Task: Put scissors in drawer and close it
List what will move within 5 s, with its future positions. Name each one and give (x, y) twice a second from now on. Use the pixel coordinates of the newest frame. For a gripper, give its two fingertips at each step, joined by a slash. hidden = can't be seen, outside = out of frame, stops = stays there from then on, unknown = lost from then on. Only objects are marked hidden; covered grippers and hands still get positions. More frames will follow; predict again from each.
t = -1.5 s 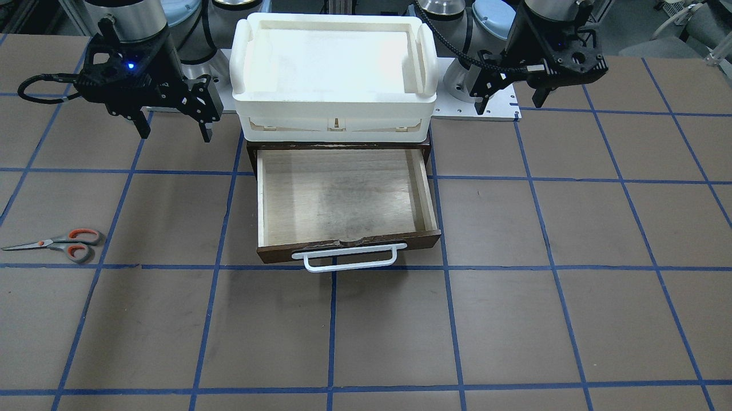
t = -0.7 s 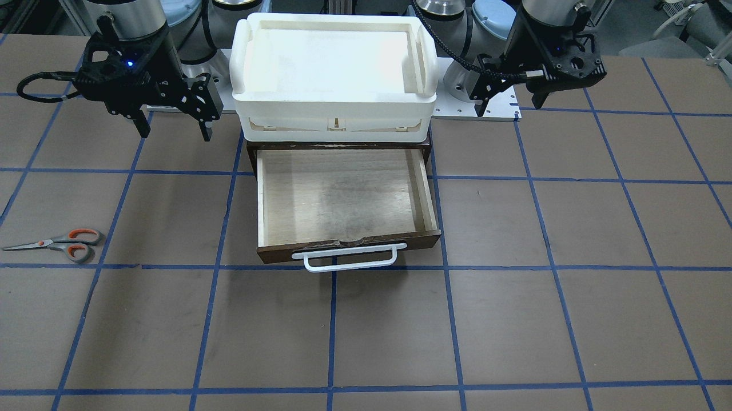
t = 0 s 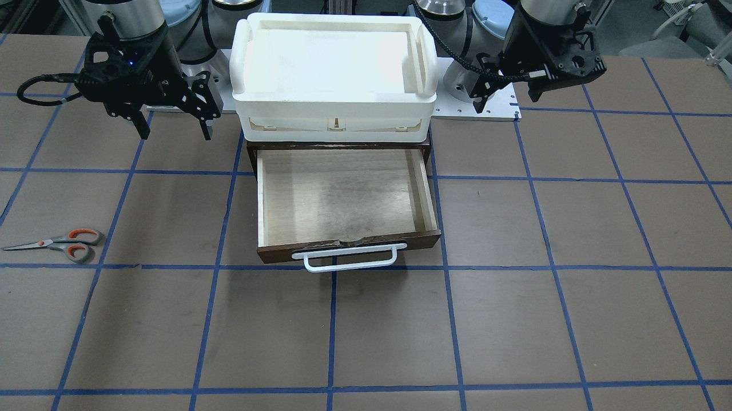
robot's right gripper: (205, 137)/(147, 136) (205, 138)/(146, 137) (203, 138)/(144, 139) (174, 141)/(112, 146) (98, 146)/(34, 168) (45, 155)/outside (16, 188)/outside (19, 212)/outside (37, 220)/(21, 260) (46, 222)/(36, 262) (50, 226)/(41, 265)

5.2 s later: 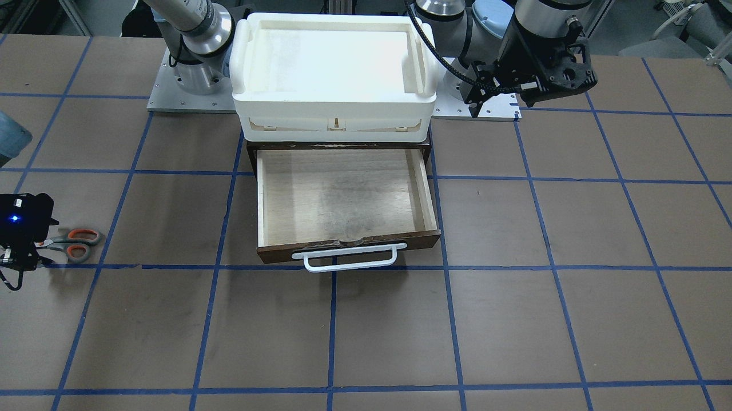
orange and grey scissors: (57, 243) (57, 243) (41, 248) (23, 253) (60, 244) (99, 234) (154, 222) (224, 208) (295, 195) (336, 190) (344, 197)
robot's left gripper: (525, 104)/(475, 114) (527, 109)/(476, 116) (532, 110)/(478, 113) (528, 116)/(476, 124) (532, 120)/(479, 127) stops
robot's right gripper: (51, 227)/(42, 265) (52, 239)/(49, 256) (45, 242)/(42, 256) (9, 250)/(5, 265) (19, 244)/(12, 261) (99, 223)/(93, 240) (206, 200)/(202, 217) (278, 184)/(276, 199) (313, 181)/(313, 196) (332, 184)/(333, 199) (348, 189)/(348, 203)

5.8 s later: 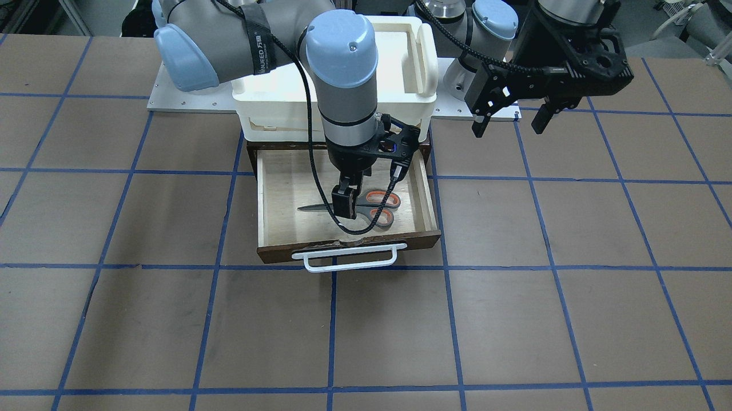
orange and grey scissors: (356, 208) (356, 208) (356, 208) (356, 208) (356, 208) (354, 205) (352, 199) (350, 194) (351, 180) hidden hidden
wooden drawer with white handle: (345, 204) (345, 204) (345, 204) (345, 204) (345, 204) (344, 201) (342, 196) (340, 191) (340, 179) (339, 168) (339, 158)
robot's left gripper: (533, 131)/(478, 135) (514, 192)/(457, 195) (463, 258)/(406, 261) (428, 312)/(373, 321) (393, 325)/(343, 333) (380, 313)/(334, 316) (371, 288)/(326, 290) (370, 265)/(325, 267) (371, 238)/(327, 238) (371, 201)/(327, 201) (371, 188)/(329, 187)
robot's right gripper: (365, 177)/(350, 215) (340, 186)/(294, 212) (247, 178)/(186, 191) (192, 171)/(124, 174) (192, 147)/(126, 150) (205, 137)/(142, 142) stops

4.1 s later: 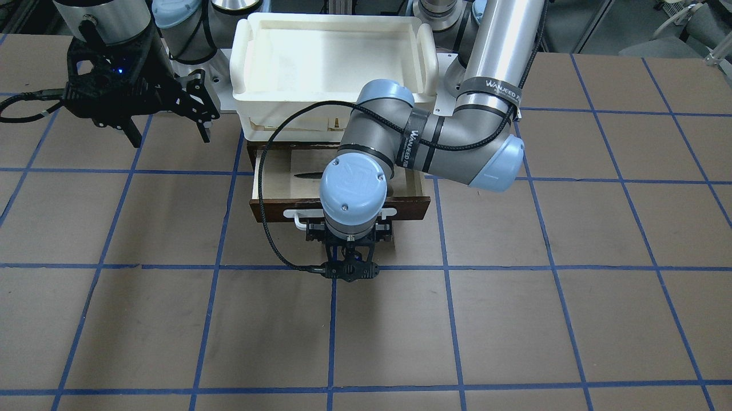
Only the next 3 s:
wooden drawer with white handle: (340, 176) (339, 165) (339, 158) stops
robot's left gripper: (370, 229)/(326, 229) (371, 194)/(328, 193) (371, 190)/(328, 189) (376, 218)/(328, 217) (438, 193)/(378, 191) (494, 156)/(435, 157) (494, 141)/(439, 143)

